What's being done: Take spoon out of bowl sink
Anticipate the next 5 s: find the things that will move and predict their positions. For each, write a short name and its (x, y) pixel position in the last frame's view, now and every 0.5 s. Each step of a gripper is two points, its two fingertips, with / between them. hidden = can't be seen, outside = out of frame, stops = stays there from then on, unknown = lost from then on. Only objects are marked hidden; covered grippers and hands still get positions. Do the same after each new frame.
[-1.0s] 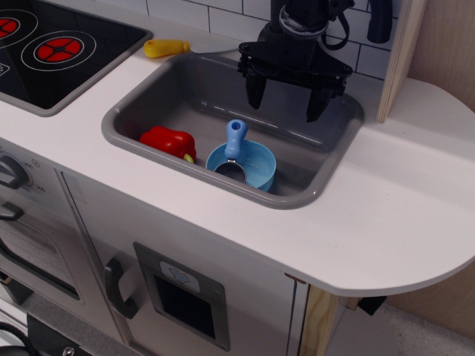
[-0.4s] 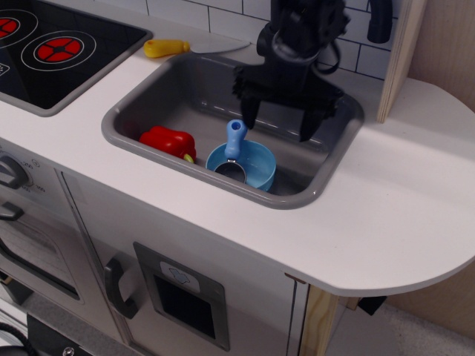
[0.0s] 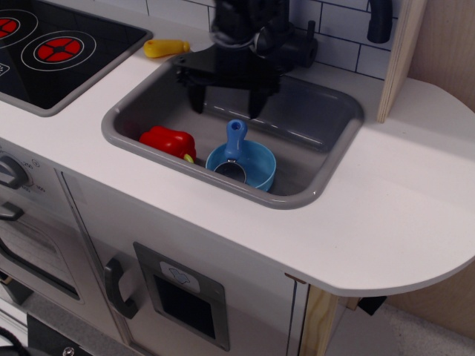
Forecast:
blue-handled gray spoon: (233, 154) (233, 154) (233, 154) (234, 155) (237, 157) (234, 115) (254, 99) (253, 117) (249, 122) (242, 125) (240, 125)
black robot gripper: (198, 113)/(254, 118) (207, 126)/(261, 135) (205, 139)/(258, 146) (212, 143)/(256, 148) (223, 145)/(252, 148) (217, 100)/(247, 100) (230, 89)/(254, 81) (228, 110)/(248, 98) (222, 118)/(239, 105) (210, 119)/(235, 101) (206, 121)/(236, 102)

